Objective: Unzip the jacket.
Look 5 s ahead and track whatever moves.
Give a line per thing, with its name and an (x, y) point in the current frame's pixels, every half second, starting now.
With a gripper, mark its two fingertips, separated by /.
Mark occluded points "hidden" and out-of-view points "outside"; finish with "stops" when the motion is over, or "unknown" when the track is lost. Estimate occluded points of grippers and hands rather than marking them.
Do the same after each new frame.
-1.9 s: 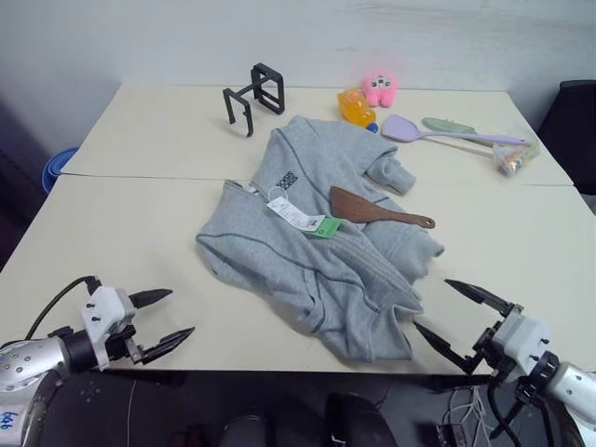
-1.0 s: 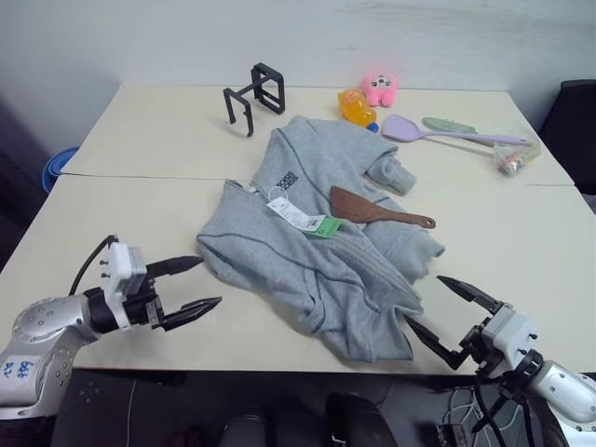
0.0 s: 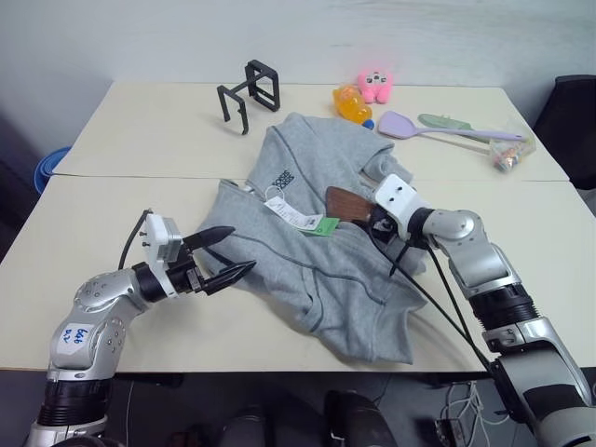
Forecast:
brown wooden spatula: (370, 210) (367, 208) (369, 204) (366, 197) (364, 197) (364, 197) (368, 197) (396, 201) (461, 228) (527, 255) (546, 275)
left gripper: (236, 228)/(256, 262) (235, 231)/(256, 265) (240, 231)/(261, 264) (244, 230)/(265, 263) (246, 228)/(266, 261) (241, 228)/(262, 261) (236, 227)/(259, 260) (242, 219)/(264, 253) (254, 218)/(275, 253) (267, 216)/(285, 254) (266, 221)/(280, 256)
right gripper: (371, 200)/(352, 221) (376, 206)/(369, 216) (386, 205)/(371, 224) (381, 197)/(372, 209) (374, 203)/(369, 210) (345, 185)/(322, 217) (350, 190)/(331, 205) (377, 198)/(367, 214) (447, 225)/(438, 243) (518, 252)/(509, 272) (505, 272)/(489, 298)

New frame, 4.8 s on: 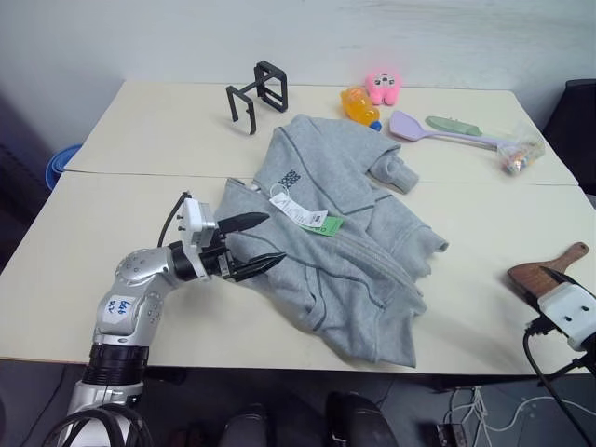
grey zip-up jacket: (322, 233) (329, 233) (336, 234) (341, 261) (346, 292) (350, 305) (349, 309) (348, 308) (350, 308) (353, 307) (354, 306)
brown wooden spatula: (545, 274) (548, 278) (550, 282) (551, 284) (551, 284) (551, 284) (549, 281) stops
white and green paper tags: (304, 215) (310, 216) (316, 217) (322, 251) (336, 292) (339, 299) (334, 297) (333, 289) (347, 278) (395, 267) (467, 256)
left gripper: (270, 216)/(287, 254) (260, 228)/(271, 258) (251, 239)/(254, 261) (244, 303)/(245, 317) (249, 356)/(248, 374) (264, 314)/(260, 339) (274, 283)/(270, 315) (277, 278)/(275, 316) (278, 269)/(279, 312) (282, 272)/(284, 315) (281, 277)/(283, 320)
right gripper: (539, 266)/(521, 293) (455, 281)/(441, 305) (370, 297)/(360, 317) (383, 337)/(379, 352) (432, 367)/(438, 390) (392, 315)/(391, 357) (333, 271)/(325, 321) (309, 268)/(303, 305) (317, 275)/(316, 289) (360, 267)/(361, 272) (453, 260)/(453, 267)

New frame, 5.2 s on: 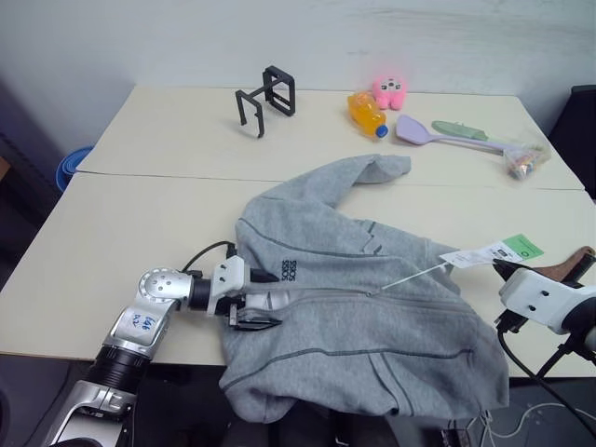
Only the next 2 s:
brown wooden spatula: (548, 278) (543, 272) (543, 272) (543, 272) (535, 266)
white and green paper tags: (494, 252) (591, 258) (590, 218) hidden (552, 276)
left gripper: (279, 279)/(282, 322) (274, 283)/(276, 325) (275, 284)/(277, 326) (276, 284)/(277, 326) (262, 282)/(265, 321)

